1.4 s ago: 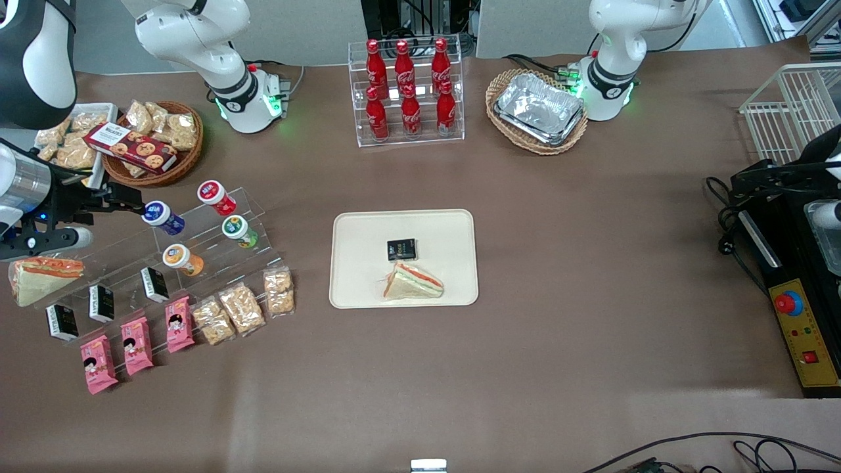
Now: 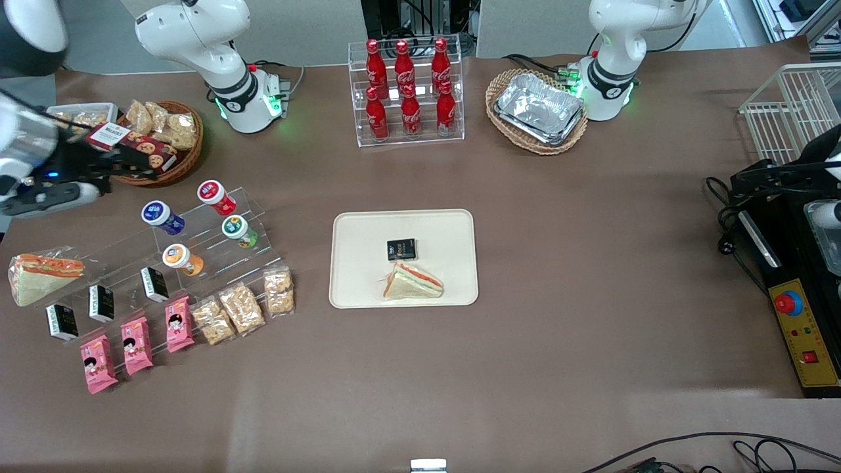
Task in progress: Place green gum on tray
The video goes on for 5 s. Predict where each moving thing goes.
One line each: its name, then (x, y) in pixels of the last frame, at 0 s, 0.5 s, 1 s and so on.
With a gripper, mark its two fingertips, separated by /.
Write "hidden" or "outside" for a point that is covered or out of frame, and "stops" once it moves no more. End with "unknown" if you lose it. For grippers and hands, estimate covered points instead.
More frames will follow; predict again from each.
green gum bottle with white lid: (239, 231) (239, 231) (239, 231) (239, 231) (239, 231) (229, 233) (200, 219) (203, 199) (233, 194) hidden hidden
gripper: (111, 188)/(152, 176) (184, 201)/(222, 192) (203, 223)/(240, 216) (218, 232)/(253, 225) (225, 230)/(255, 224) (225, 233)/(247, 227) (174, 220)/(198, 210) (148, 189)/(175, 178) (259, 195)/(286, 189) (319, 219)/(342, 214) (341, 235)/(362, 231)

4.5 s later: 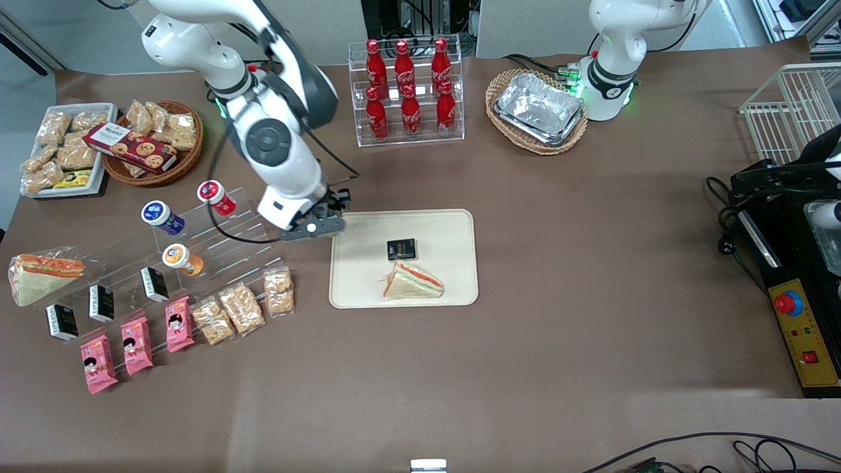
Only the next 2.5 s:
gripper: (317, 218)/(341, 213) (340, 234)/(362, 230) (348, 236)/(369, 232) (341, 237)/(375, 231) (263, 240)/(301, 236) (146, 223)/(187, 215)

